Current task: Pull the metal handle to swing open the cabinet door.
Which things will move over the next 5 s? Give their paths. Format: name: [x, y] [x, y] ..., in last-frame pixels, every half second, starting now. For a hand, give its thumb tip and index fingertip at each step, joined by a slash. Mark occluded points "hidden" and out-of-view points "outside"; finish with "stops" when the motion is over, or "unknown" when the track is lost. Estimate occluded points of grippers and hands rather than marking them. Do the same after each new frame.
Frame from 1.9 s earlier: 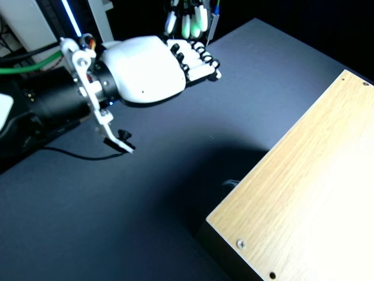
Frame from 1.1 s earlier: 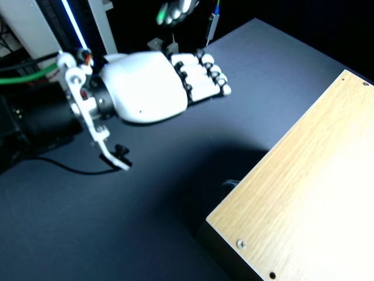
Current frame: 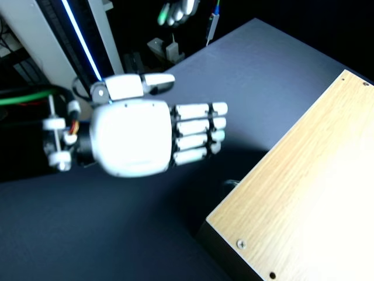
brown cabinet door with metal handle: [252, 176] [252, 176] [252, 176] [252, 176] [252, 176] [252, 176] [252, 176] [249, 170] [245, 162] [243, 160] [242, 158]
left robot hand: [174, 79]/[227, 108] [169, 103]/[217, 142] [167, 129]/[208, 171] [164, 148]/[202, 194] [172, 163]/[206, 208] [187, 164]/[218, 208] [201, 155]/[229, 196] [197, 145]/[222, 186] [189, 135]/[211, 177] [182, 131]/[206, 171] [176, 127]/[202, 167]

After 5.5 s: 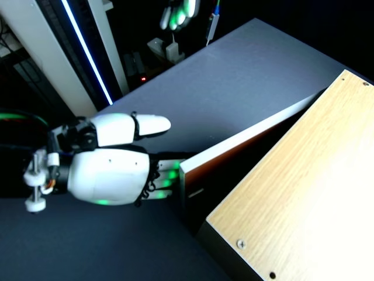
brown cabinet door with metal handle: [241, 157] [241, 157] [241, 157] [241, 157] [241, 157] [241, 157] [241, 157] [241, 157] [241, 157] [241, 157] [238, 148]
left robot hand: [171, 124]/[198, 162] [157, 124]/[194, 157] [138, 129]/[178, 159] [128, 152]/[169, 181] [120, 171]/[162, 201] [122, 177]/[163, 205] [133, 183]/[171, 215] [146, 181]/[181, 216] [154, 178]/[186, 215] [163, 175]/[192, 213] [161, 160]/[195, 196]

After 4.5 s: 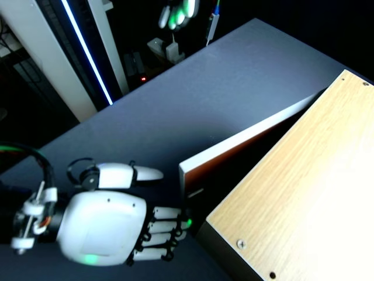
brown cabinet door with metal handle: [241, 157] [238, 148] [234, 135] [233, 124] [234, 115] [236, 109] [238, 104] [241, 101] [245, 97] [247, 95] [250, 93]
left robot hand: [163, 175]/[192, 213] [161, 160]/[195, 196] [156, 140]/[194, 170] [152, 122]/[194, 147] [148, 112]/[192, 128] [148, 104]/[193, 114] [150, 95]/[194, 100] [150, 84]/[194, 84] [150, 74]/[193, 68] [154, 70]/[195, 62] [160, 71]/[201, 64]

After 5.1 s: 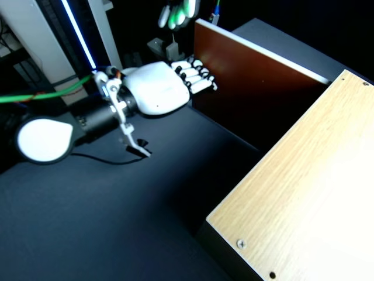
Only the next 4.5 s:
brown cabinet door with metal handle: [250, 93] [254, 91] [257, 89] [259, 88] stops
left robot hand: [162, 71]/[202, 64] [173, 70]/[210, 63] [180, 67]/[214, 60] [185, 65]/[219, 57] [186, 65]/[220, 57] [185, 67]/[219, 59] [180, 72]/[218, 64] [170, 72]/[210, 65] [160, 78]/[206, 73] [155, 81]/[205, 76]

